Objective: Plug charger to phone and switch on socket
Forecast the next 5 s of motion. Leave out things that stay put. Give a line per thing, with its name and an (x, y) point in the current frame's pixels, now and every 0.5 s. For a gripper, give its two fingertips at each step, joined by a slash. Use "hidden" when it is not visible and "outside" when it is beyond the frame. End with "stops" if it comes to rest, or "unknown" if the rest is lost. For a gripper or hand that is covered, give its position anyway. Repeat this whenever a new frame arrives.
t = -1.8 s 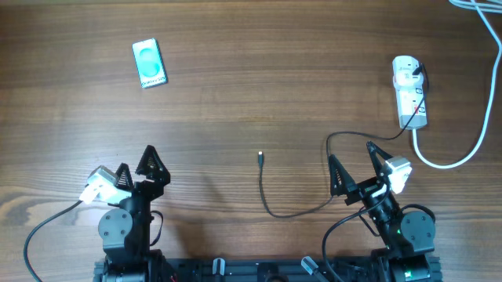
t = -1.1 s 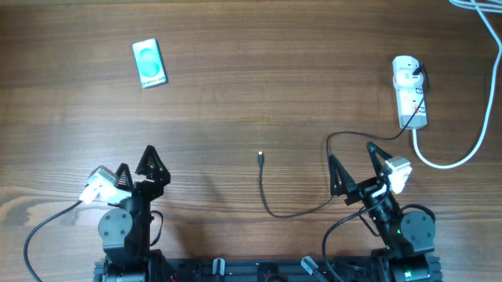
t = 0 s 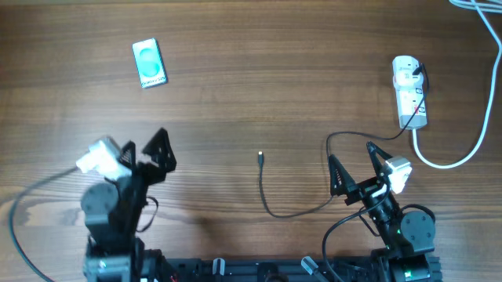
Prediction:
phone with turquoise screen: (150, 63) (150, 63) (150, 63) (150, 63) (150, 63) (150, 63) (150, 63) (150, 63) (150, 64) (150, 64) (160, 67)
robot's left gripper: (132, 140)/(163, 128) (124, 110)/(161, 93) (127, 110)/(164, 94) (126, 103)/(163, 91) (124, 81)/(162, 74) (130, 65)/(165, 62) (137, 67)/(170, 62) (137, 71)/(169, 63) (139, 73)/(166, 67) (141, 75)/(165, 69) (143, 75)/(163, 70)

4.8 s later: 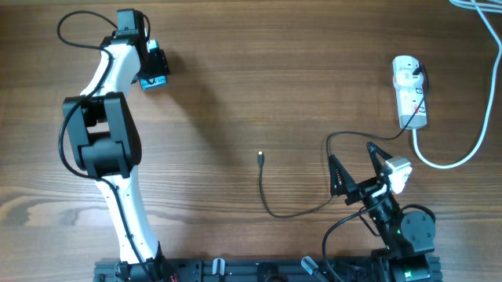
phone with turquoise screen: (150, 64) (176, 70) (202, 77) (229, 85) (239, 89) (237, 98) (237, 108) (236, 109) (235, 107) (236, 102) (237, 98)
robot's left gripper: (141, 75)/(164, 70) (149, 75)/(169, 70) (186, 82)/(207, 81) (223, 94)/(245, 94) (233, 89)/(256, 87) (229, 110)/(253, 107) (229, 123)/(253, 120) (234, 131)/(258, 126) (232, 130)/(255, 123) (236, 122)/(258, 114) (238, 118)/(260, 109)
robot's right gripper: (332, 156)/(367, 143) (332, 156)/(367, 143) (332, 156)/(367, 143) (332, 156)/(367, 143) (332, 156)/(367, 143) (332, 156)/(367, 143) (332, 156)/(367, 143) (332, 156)/(367, 143) (332, 156)/(367, 143) (336, 153)/(356, 149) (331, 153)/(337, 158)

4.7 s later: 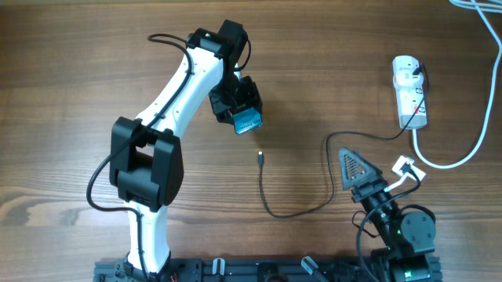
phone with turquoise screen: (237, 99) (238, 96) (238, 96) (238, 94) (239, 93) (240, 94) (241, 94) (241, 94) (252, 103) (259, 100) (274, 86)
robot's left gripper: (237, 121)/(259, 112) (239, 116)/(261, 107) (240, 115)/(261, 105) (241, 113)/(262, 102) (241, 111)/(261, 99) (241, 109)/(262, 97) (241, 108)/(262, 96) (241, 108)/(261, 97) (228, 111)/(260, 92) (211, 99)/(244, 79) (226, 104)/(248, 85)
robot's right gripper: (342, 149)/(349, 153) (323, 153)/(330, 159) (276, 143)/(290, 151) (249, 124)/(266, 134) (252, 108)/(266, 121) (253, 108)/(260, 117) (254, 107)/(257, 110) (254, 108)/(255, 109) (258, 112)/(258, 113) (268, 106)/(269, 107) (288, 91)/(289, 92)

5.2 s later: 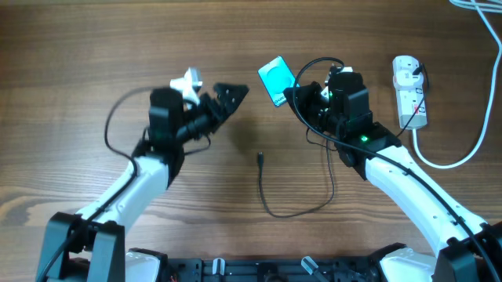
phone with turquoise screen: (279, 81) (269, 80) (253, 82) (242, 89) (238, 92) (237, 92) (236, 91) (235, 89) (236, 89) (237, 92) (234, 97)
robot's left gripper: (231, 107)/(246, 91) (236, 118)/(243, 99) (240, 107)/(243, 87) (235, 103)/(237, 82) (238, 90)/(237, 70) (239, 88)/(237, 68) (241, 88)/(240, 76) (242, 87)/(242, 82) (242, 86)/(242, 85) (244, 91)/(244, 90) (238, 96)/(238, 96)
robot's right gripper: (287, 91)/(287, 92) (283, 88)/(283, 89) (267, 89)/(268, 90) (251, 101)/(252, 101) (250, 104)/(250, 104) (246, 105)/(247, 106) (249, 104)/(249, 105) (249, 103)/(250, 103) (250, 103)/(251, 104) (249, 102)/(258, 110) (271, 103)/(289, 115)

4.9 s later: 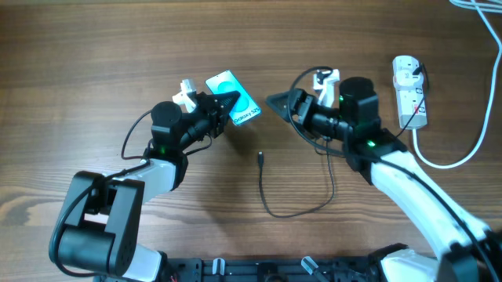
phone with turquoise screen: (233, 98) (241, 94) (250, 88) (255, 85) (256, 87) (256, 87) (256, 83) (256, 81) (251, 79) (242, 75) (242, 75)
robot's left gripper: (238, 96)/(238, 95) (247, 86)/(247, 86) (257, 77)/(257, 76) (261, 86)/(261, 86) (261, 86)/(261, 86) (261, 86)/(261, 85) (261, 82)/(261, 82) (262, 81)/(262, 81) (256, 78)/(256, 78) (248, 75)/(248, 74) (248, 75)/(248, 74)
robot's right gripper: (268, 101)/(285, 113) (289, 123)/(315, 131) (299, 135)/(329, 142) (300, 138)/(330, 145) (300, 138)/(330, 145) (299, 139)/(328, 144) (262, 160)/(291, 153) (263, 177)/(283, 169) (253, 170)/(271, 161) (255, 166)/(266, 161) (261, 162)/(262, 162)

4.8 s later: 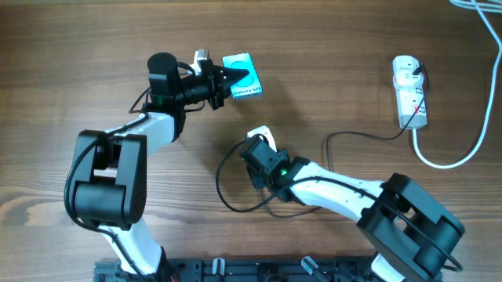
phone with turquoise screen: (242, 75) (242, 75) (241, 75) (242, 73) (258, 77) (269, 83) (272, 83) (274, 83) stops
black charger cable plug: hidden hidden (274, 146) (275, 128) (274, 132) (272, 133) (278, 127) stops
robot's left gripper: (248, 75)/(248, 74) (248, 75)/(248, 74) (246, 74)/(246, 74) (249, 73)/(249, 73) (267, 78)/(267, 78) (277, 85)/(277, 85) (279, 84)/(279, 84) stops
robot's right gripper: (260, 163)/(264, 161) (264, 164)/(264, 164) (274, 149)/(274, 149) (277, 134)/(277, 134) (278, 139)/(278, 139) (274, 140)/(274, 140) (282, 132)/(282, 132) stops

